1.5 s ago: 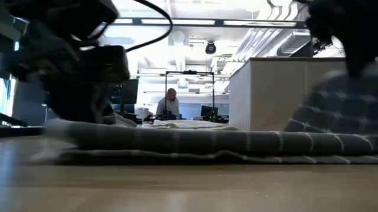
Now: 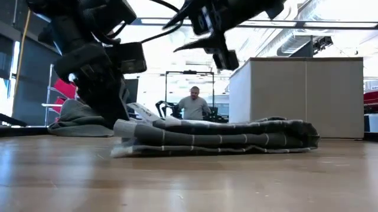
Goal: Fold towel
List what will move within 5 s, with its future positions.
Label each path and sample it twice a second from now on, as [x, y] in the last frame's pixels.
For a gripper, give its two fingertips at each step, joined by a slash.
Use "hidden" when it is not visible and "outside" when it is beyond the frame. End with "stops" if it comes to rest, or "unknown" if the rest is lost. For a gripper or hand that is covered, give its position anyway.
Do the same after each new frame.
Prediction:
dark checked towel: [216, 137] [216, 138] [216, 139] [216, 140] [201, 140] [207, 142] [278, 144] [321, 139] [328, 138] stops
left gripper: [124, 133]/[130, 130] [138, 133]/[145, 129] [153, 133]/[160, 129] [143, 131]/[150, 127] [123, 119]/[128, 117] [106, 104]/[111, 102] [85, 102]/[89, 99] [75, 104]/[80, 102] [86, 79]/[90, 77] [97, 84]/[104, 82] [97, 101]/[107, 98]
right gripper: [173, 51]/[162, 29] [220, 87]/[215, 74] [266, 122]/[268, 120] [269, 124]/[274, 127] [246, 104]/[250, 108] [250, 104]/[255, 108] [287, 131]/[294, 134] outside [353, 92]/[358, 95] [326, 66]/[330, 68] [304, 47]/[308, 49]

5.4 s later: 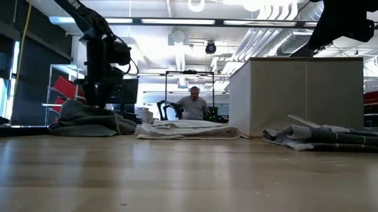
gray textured towel: [90, 121] [90, 121] [97, 101] [68, 71] [97, 92] [127, 112] [144, 126] [143, 127] [143, 129] [142, 132] [148, 125]
left gripper: [93, 109]/[102, 110] [97, 114]/[101, 114] [101, 64]/[105, 63] outside outside outside [135, 64]/[154, 62] [79, 73]/[89, 71] [47, 79]/[51, 78] [49, 81]/[54, 79] [53, 80]/[57, 79]
right gripper: [307, 48]/[311, 50] [305, 47]/[309, 49] [305, 47]/[309, 49] [304, 47]/[308, 49] [298, 40]/[302, 42] [292, 32]/[296, 35] [256, 34]/[261, 38] [176, 51]/[183, 57] [125, 80]/[135, 87] [122, 110]/[131, 114] [136, 81]/[142, 83]

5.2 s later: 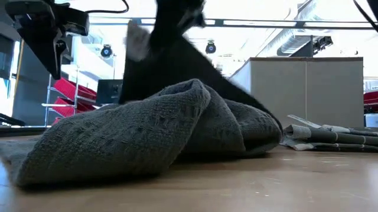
gray textured towel: [155, 118] [180, 106] [195, 115] [204, 117] [213, 120] [221, 122] [221, 122] [217, 119] [206, 112] [190, 101] [154, 74]
left gripper: [56, 80]/[60, 78] [104, 69]/[109, 66] [131, 52]/[137, 47] [135, 58]/[140, 54] [138, 65]/[143, 61] [142, 72]/[146, 68] [144, 100]/[154, 96] [144, 106]/[156, 102] [141, 81]/[149, 78] [139, 61]/[144, 58] outside

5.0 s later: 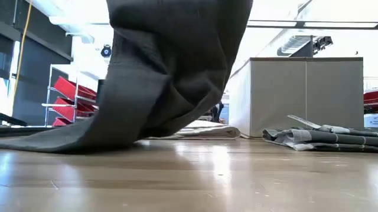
gray textured towel: [154, 74] [195, 81] [210, 122] [213, 124] [213, 124] [213, 124] [213, 124] [203, 109] [190, 91] [181, 74] [184, 64]
left gripper: outside [96, 22]/[101, 19] [90, 77]/[94, 72] [91, 76]/[96, 71] [92, 77]/[97, 72] [92, 78]/[97, 73] [92, 78]/[97, 74] outside outside outside outside
right gripper: outside outside [352, 84]/[358, 87] [367, 90]/[377, 88] [377, 72]/[377, 74] [317, 74]/[328, 82] [314, 91]/[328, 96] outside outside outside outside

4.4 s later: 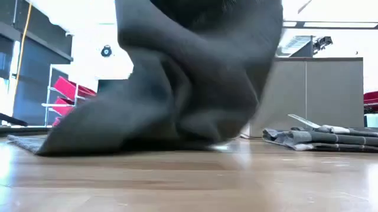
gray textured towel: [180, 77] [183, 66] [186, 56] [204, 77] [189, 106] [165, 115] [171, 106] [180, 103] [179, 102] [174, 106] [173, 100]
left gripper: outside outside outside outside outside outside outside outside outside [17, 21]/[25, 17] [18, 38]/[32, 34]
right gripper: outside outside outside outside outside outside outside outside [256, 6]/[261, 8] [286, 16]/[292, 20] [335, 19]/[344, 23]

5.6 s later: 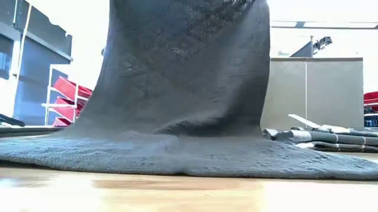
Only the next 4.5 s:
gray textured towel: [180, 101] [174, 100] [168, 99] [171, 110] [179, 127] [186, 143] [188, 152] [189, 156] [187, 161] [180, 167]
left gripper: outside outside [15, 34]/[31, 29] outside outside outside [12, 71]/[20, 71] [34, 104]/[41, 103] [20, 139]/[23, 138] outside
right gripper: outside outside [334, 12]/[341, 16] [328, 35]/[338, 39] [318, 73]/[331, 78] [319, 108]/[335, 113] outside [266, 106]/[272, 110] [270, 122]/[279, 124] [292, 133]/[301, 134]

